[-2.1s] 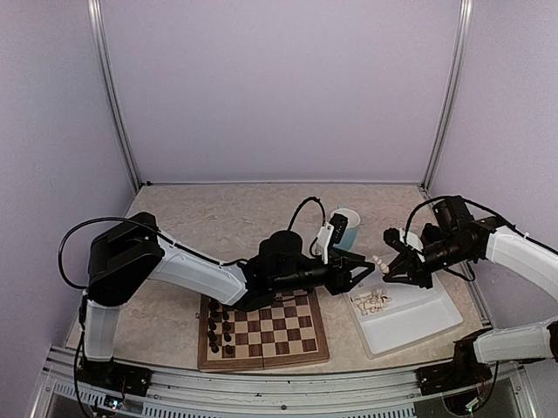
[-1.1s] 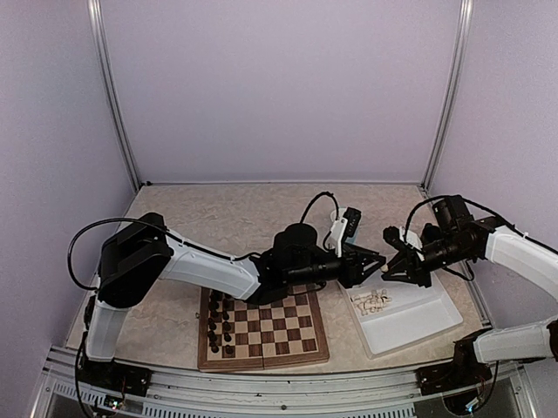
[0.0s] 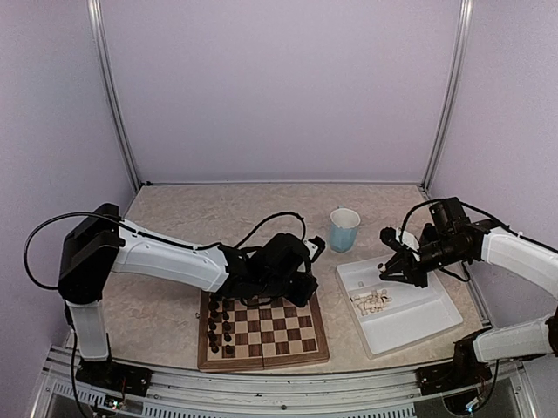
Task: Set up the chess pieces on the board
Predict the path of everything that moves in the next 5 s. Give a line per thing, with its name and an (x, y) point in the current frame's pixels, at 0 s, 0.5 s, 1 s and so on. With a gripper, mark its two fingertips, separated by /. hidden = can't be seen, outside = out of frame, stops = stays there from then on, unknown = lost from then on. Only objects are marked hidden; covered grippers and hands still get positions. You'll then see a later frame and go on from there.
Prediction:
white chess piece: (381, 267) (381, 267) (381, 267) (381, 267) (381, 268) (376, 266) (362, 259) (349, 252) hidden hidden hidden
robot's left gripper: (311, 284)/(315, 286) (300, 280)/(303, 282) (299, 281)/(303, 282) (299, 282)/(303, 284) (292, 288)/(302, 292) (278, 244)/(295, 249) (322, 252)/(334, 254) (338, 256)/(349, 256) (342, 257)/(352, 256) (347, 255)/(350, 255) (335, 240)/(338, 240)
robot's right gripper: (381, 276)/(382, 272) (381, 277)/(382, 272) (381, 277)/(381, 273) (381, 277)/(381, 273) (381, 277)/(381, 273) (377, 276)/(377, 271) (355, 254)/(354, 249) (351, 259)/(350, 254) (350, 261)/(349, 256) (352, 264)/(351, 251) (371, 212)/(371, 204)

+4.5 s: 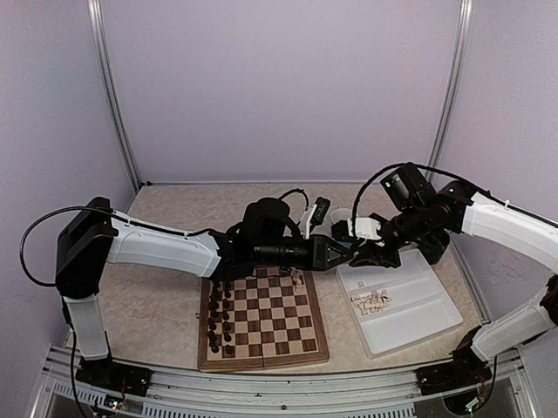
white chess piece: hidden hidden (359, 214) (360, 213) (353, 205) (325, 234) (307, 274) (304, 291) stops
robot's left gripper: (347, 256)/(351, 255) (335, 243)/(338, 243) (348, 218)/(350, 219) (358, 218)/(360, 219) (338, 227)/(349, 231) (232, 167)/(250, 168) (207, 178)/(225, 179) (196, 176)/(214, 176) stops
robot's right gripper: (351, 265)/(350, 253) (372, 212)/(372, 203) (370, 211)/(364, 213) (369, 214)/(366, 215) (365, 193)/(364, 193) (329, 234)/(330, 230) (309, 274)/(309, 269) (307, 291)/(306, 286) (307, 294)/(306, 289) stops

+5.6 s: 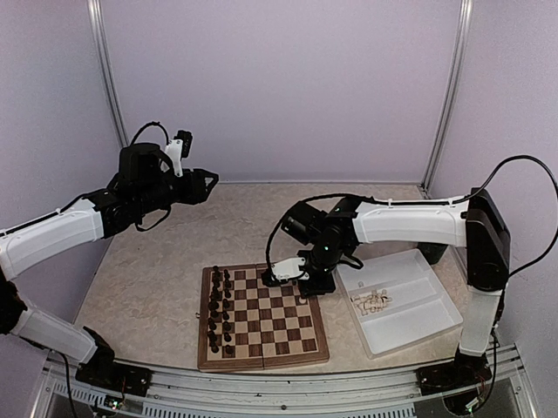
white chess piece: (374, 308) (374, 308) (374, 308) (374, 308) (373, 307) (369, 285) (362, 267) (358, 259) (358, 246) (358, 219) (361, 207)
robot's left gripper: (199, 177)/(217, 178) (202, 178)/(219, 180) (209, 186)/(225, 187) (211, 188)/(227, 190) (212, 188)/(228, 190) (242, 202)/(256, 207) (319, 251)/(330, 255) (349, 252)/(357, 253) (354, 258)/(356, 258) (342, 224)/(345, 225) (350, 210)/(353, 210)
robot's right gripper: (303, 298)/(301, 289) (316, 301)/(313, 287) (372, 291)/(373, 281) (376, 305)/(377, 294) (377, 309)/(378, 301) (377, 287)/(377, 282) (369, 265)/(370, 260) (363, 267)/(362, 261) (361, 266)/(361, 256) (369, 211)/(371, 205) (369, 209)/(365, 209)

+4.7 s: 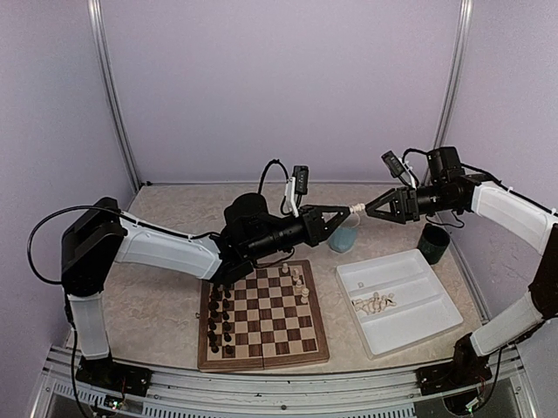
white chess piece: (358, 208) (363, 206) (361, 202) (359, 198) (337, 230) (315, 285) (305, 308) stops
robot's left gripper: (344, 211)/(348, 211) (352, 209)/(355, 210) (357, 208)/(360, 208) (356, 210)/(362, 211) (269, 148)/(284, 150) (203, 169)/(219, 169) (203, 165)/(219, 165) (205, 165)/(220, 166) stops
robot's right gripper: (368, 211)/(367, 209) (369, 208)/(365, 207) (368, 207)/(365, 207) (367, 203)/(366, 203) (342, 227)/(342, 223) (318, 287)/(317, 282) (308, 308)/(307, 303) (306, 307)/(305, 302) (306, 307)/(304, 302) (305, 312)/(301, 298) (305, 308)/(301, 291)

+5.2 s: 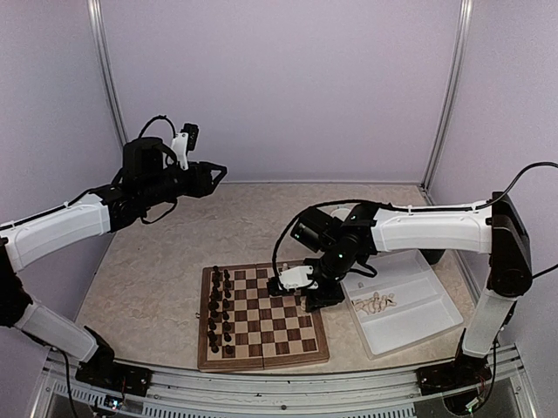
robot's left gripper: (210, 169)/(225, 170) (211, 169)/(226, 170) (212, 171)/(227, 172) (213, 172)/(228, 174) (250, 184)/(264, 191) (290, 220)/(304, 232) (290, 220)/(304, 231) (295, 228)/(309, 239) (297, 228)/(312, 240) (300, 229)/(314, 241) (302, 233)/(316, 244)
robot's right gripper: (308, 311)/(304, 296) (305, 307)/(303, 298) (305, 307)/(303, 299) (306, 306)/(302, 291) (376, 257)/(377, 247) (390, 283)/(392, 276) (381, 304)/(383, 295) (377, 304)/(380, 295) (373, 300)/(377, 290) (364, 311)/(367, 297) (370, 311)/(372, 299)

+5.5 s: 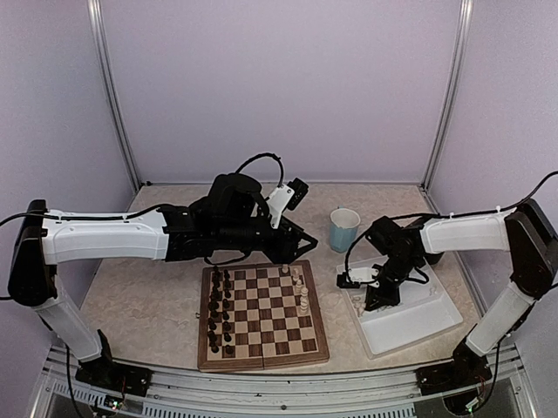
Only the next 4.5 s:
white chess piece: (362, 308) (364, 279) (364, 273) (366, 274) (367, 277) (366, 276) (371, 270) (371, 248) (368, 226) (371, 224)
robot's left gripper: (302, 233)/(316, 244) (326, 246)/(339, 254) (355, 259)/(365, 264) (363, 264)/(366, 265) (367, 266)/(370, 267) (365, 265)/(368, 266) (371, 258)/(373, 259) (368, 233)/(369, 236) (362, 211)/(364, 213) (366, 214)/(368, 214)
robot's right gripper: (368, 308)/(368, 304) (373, 278)/(374, 274) (372, 276)/(372, 272) (373, 276)/(373, 272) (393, 280)/(394, 277) (394, 301)/(395, 295) (382, 270)/(383, 258) (370, 243)/(365, 241) (379, 247)/(373, 236) (365, 240)/(362, 228)

